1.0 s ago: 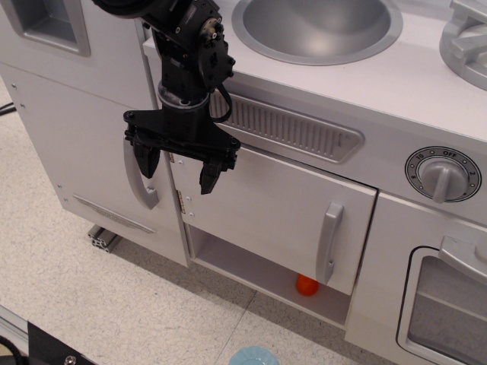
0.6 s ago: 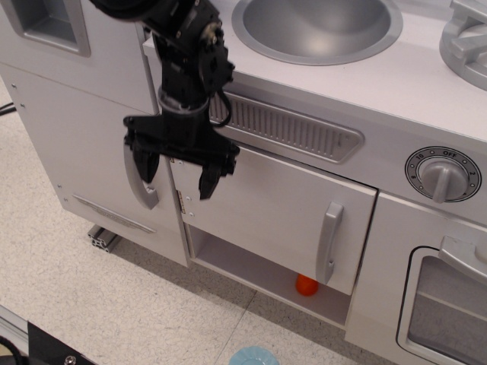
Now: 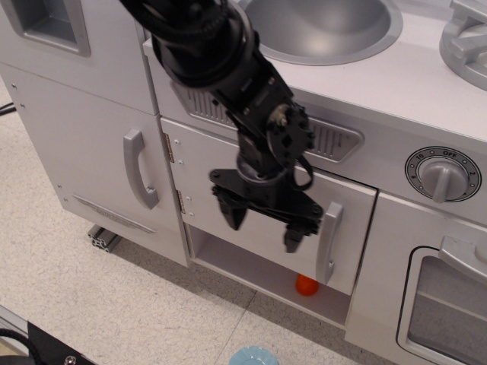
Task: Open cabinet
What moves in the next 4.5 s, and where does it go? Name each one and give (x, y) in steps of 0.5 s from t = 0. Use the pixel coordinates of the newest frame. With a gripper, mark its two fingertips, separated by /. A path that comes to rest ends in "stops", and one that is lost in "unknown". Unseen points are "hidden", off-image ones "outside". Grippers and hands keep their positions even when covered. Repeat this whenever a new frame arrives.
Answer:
white cabinet door with gray handle: (269, 205) (269, 205) (269, 205) (268, 207) (263, 213) (252, 226) (253, 227) (253, 227) (253, 227) (234, 242)
black robot gripper: (235, 229)/(291, 252) (282, 249)/(338, 272) (290, 246)/(345, 268) (302, 253)/(333, 265) (298, 264)/(314, 271) (270, 283)/(286, 290) (237, 225)/(270, 239) (268, 189)/(323, 209) (290, 210)/(344, 233) (252, 219)/(305, 244)

